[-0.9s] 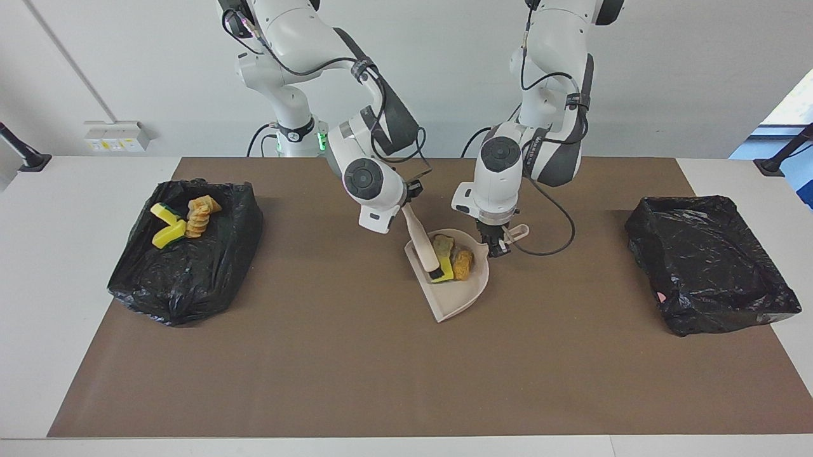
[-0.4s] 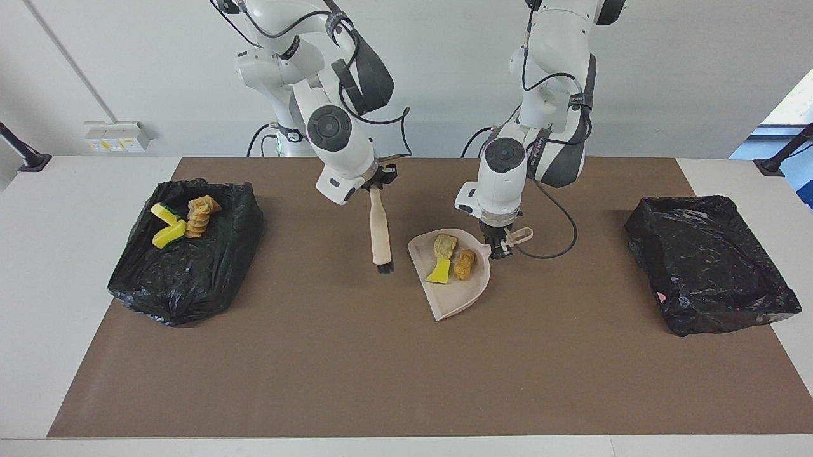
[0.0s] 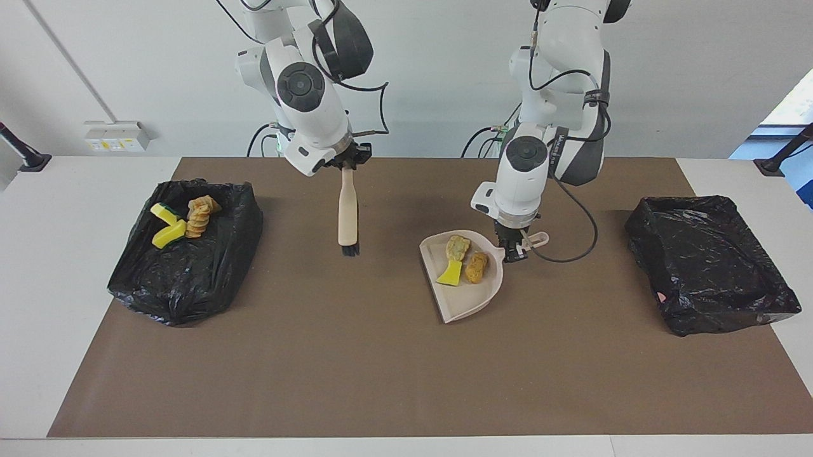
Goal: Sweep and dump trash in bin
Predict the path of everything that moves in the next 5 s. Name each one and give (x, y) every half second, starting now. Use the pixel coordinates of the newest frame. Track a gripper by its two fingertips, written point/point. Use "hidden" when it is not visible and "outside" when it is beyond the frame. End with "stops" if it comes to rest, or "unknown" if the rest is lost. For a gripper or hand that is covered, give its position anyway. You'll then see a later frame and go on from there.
beige hand brush with black bristles: (348, 209) (346, 189) (389, 182) (400, 191) stops
beige dustpan: (465, 273) (527, 264) (629, 250) (706, 230) (751, 222) (769, 215) (780, 208) (736, 232) (635, 272) (546, 297) (501, 301)
yellow sponge piece: (450, 273) (509, 264) (610, 253) (683, 232) (716, 226) (688, 221) (671, 225) stops
golden brown nugget: (476, 267) (540, 259) (638, 245) (716, 224) (746, 218) (718, 228) (701, 239) hidden (701, 239) stops
pale tan food piece: (457, 248) (517, 237) (610, 225) (685, 205) (721, 197) (708, 206) (687, 215) hidden (687, 215) stops
robot's left gripper: (502, 251)/(507, 261) (568, 242)/(574, 252) (670, 223)/(681, 233) (764, 196)/(776, 205) (810, 195)/outside outside outside (792, 198)/(803, 209) (666, 228)/(680, 237) (558, 248)/(572, 254) (488, 255)/(502, 257)
robot's right gripper: (344, 169)/(355, 168) (344, 152)/(354, 153) (386, 149)/(396, 148) (405, 168)/(413, 168) (403, 169)/(411, 170) (402, 170)/(413, 171) (400, 168)/(430, 168) (352, 198)/(388, 201) (245, 194)/(288, 196) (189, 137)/(235, 139) (180, 137)/(227, 138)

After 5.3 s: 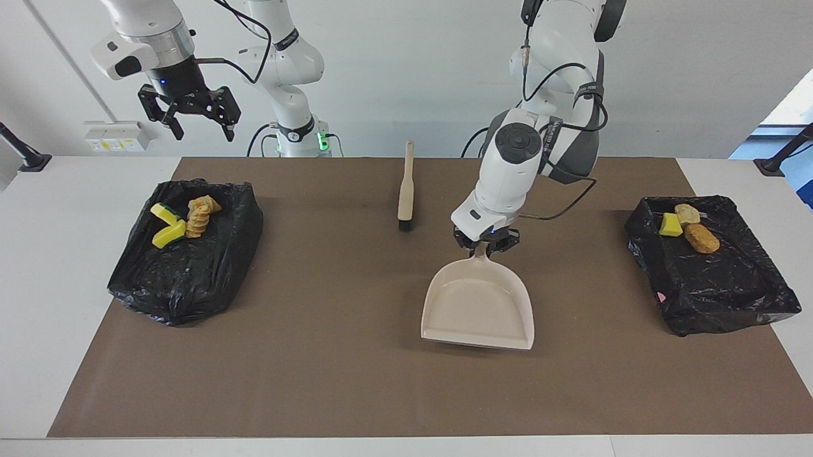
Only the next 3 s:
beige dustpan: (478, 302) (431, 310) (412, 316) stops
robot's left gripper: (471, 254)/(485, 256) (425, 265)/(437, 266) (403, 273)/(415, 273) (400, 272)/(421, 272) (429, 257)/(467, 254) (520, 227)/(562, 227) (607, 157)/(655, 160)

